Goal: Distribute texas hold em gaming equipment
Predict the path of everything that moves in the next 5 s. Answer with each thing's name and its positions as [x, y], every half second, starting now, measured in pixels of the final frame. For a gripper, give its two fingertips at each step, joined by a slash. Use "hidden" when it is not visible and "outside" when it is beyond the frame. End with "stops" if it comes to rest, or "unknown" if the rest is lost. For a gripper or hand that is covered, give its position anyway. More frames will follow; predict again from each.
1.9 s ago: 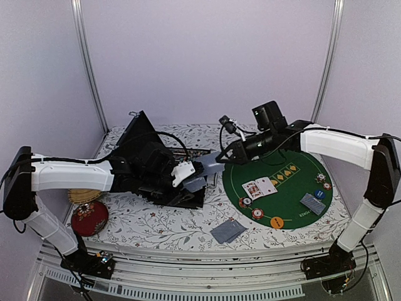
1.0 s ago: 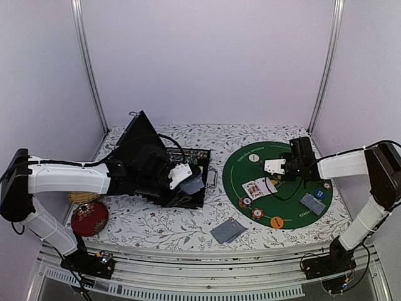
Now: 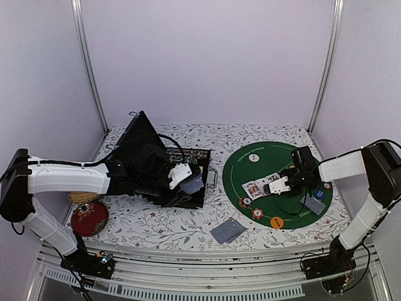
blue-backed playing card: [192, 184] [191, 184] [191, 182] [193, 179] [194, 178] [193, 179] [198, 177] [239, 154] [280, 149] [286, 167] [285, 171]
robot's right gripper: [280, 186]/[280, 185] [286, 190]/[282, 172] [269, 118]/[285, 96] [211, 155]/[217, 155] [195, 172]/[200, 172] [199, 174]/[202, 173] [205, 171]/[205, 171] [233, 142]/[233, 142] [292, 160]/[292, 160] [292, 171]/[292, 171] [296, 162]/[302, 173]

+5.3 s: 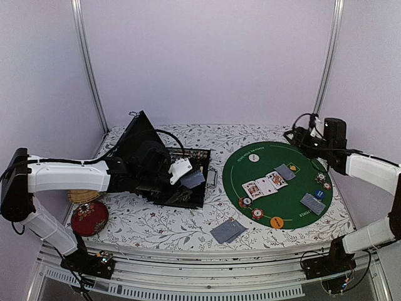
blue-backed playing card: [192, 179] [192, 178] [194, 176] [204, 168] [252, 132] [286, 148] [297, 162] [296, 163] stops
deck of blue-backed cards: [192, 180] [192, 179] [192, 178] [192, 178] [192, 178] [191, 180] [191, 181] [190, 183] [187, 198] [184, 217] [186, 222]
robot's left gripper: [185, 181]/[191, 192] [185, 180]/[191, 191] [185, 180]/[191, 191] [185, 179]/[191, 190] [185, 179]/[191, 190] [185, 182]/[190, 193] [185, 182]/[190, 193] [184, 185]/[190, 195] [180, 205]/[186, 213] [177, 226]/[184, 235] [171, 223]/[186, 240]
robot's right gripper: [283, 135]/[293, 143] [204, 159]/[209, 156] [194, 171]/[197, 169] [201, 165]/[202, 165] [242, 133]/[242, 133] [306, 160]/[306, 160] [303, 163]/[303, 163] [302, 161]/[303, 166] [304, 151]/[309, 161] [299, 127]/[307, 135] [299, 125]/[312, 135]

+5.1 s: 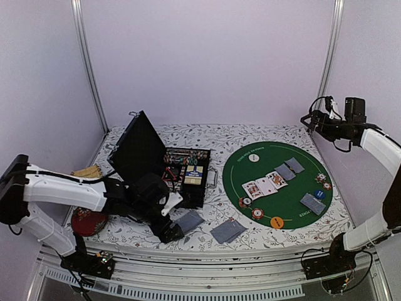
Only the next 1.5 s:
robot's left gripper: [170, 219]/[183, 237] [113, 127]/[137, 128] [81, 150]/[103, 144] [82, 148]/[104, 144]
robot's right gripper: [301, 120]/[315, 129] [309, 134]/[326, 135] [305, 157]/[323, 156] [302, 156]/[321, 153]

